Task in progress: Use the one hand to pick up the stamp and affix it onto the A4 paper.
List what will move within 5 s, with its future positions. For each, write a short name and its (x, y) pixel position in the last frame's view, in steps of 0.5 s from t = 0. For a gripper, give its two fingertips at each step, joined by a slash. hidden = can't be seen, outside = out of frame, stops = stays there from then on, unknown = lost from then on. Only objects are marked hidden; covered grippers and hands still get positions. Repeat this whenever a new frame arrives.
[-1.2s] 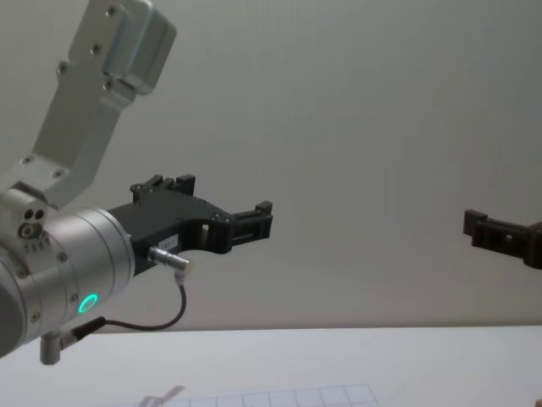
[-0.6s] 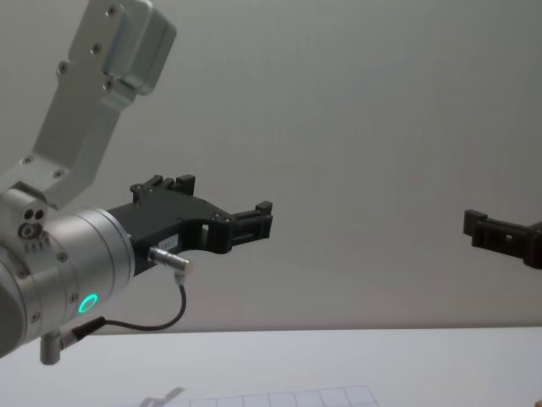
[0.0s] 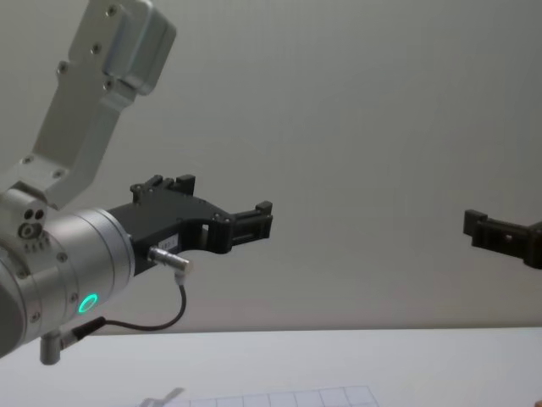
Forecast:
wooden block stamp: (539, 404) (539, 404) (539, 404) (539, 404) (539, 404) (539, 404) (539, 404) (531, 396) (499, 352) (440, 342) (377, 382)
right gripper: (471, 222)/(540, 202) (512, 265)/(540, 244) outside outside outside outside outside outside (484, 349)/(513, 341) (439, 357)/(467, 348) (379, 389)/(409, 385)

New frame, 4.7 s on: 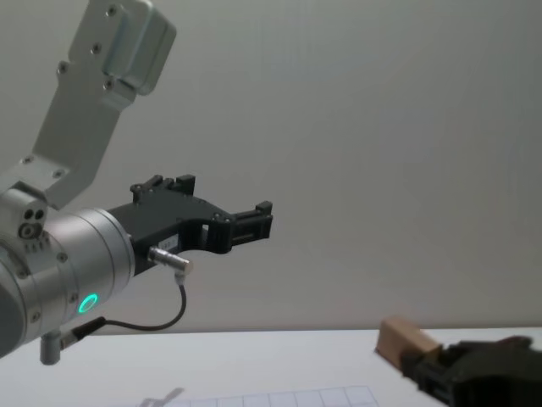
wooden block stamp: (409, 347) (356, 405) (329, 405) (361, 359) (393, 311) (492, 339) (537, 382) hidden hidden (536, 403) (538, 404)
right gripper: (408, 362)/(437, 353) (360, 405)/(390, 405) outside outside (397, 312)/(426, 304) (478, 340)/(508, 331) outside outside outside outside outside

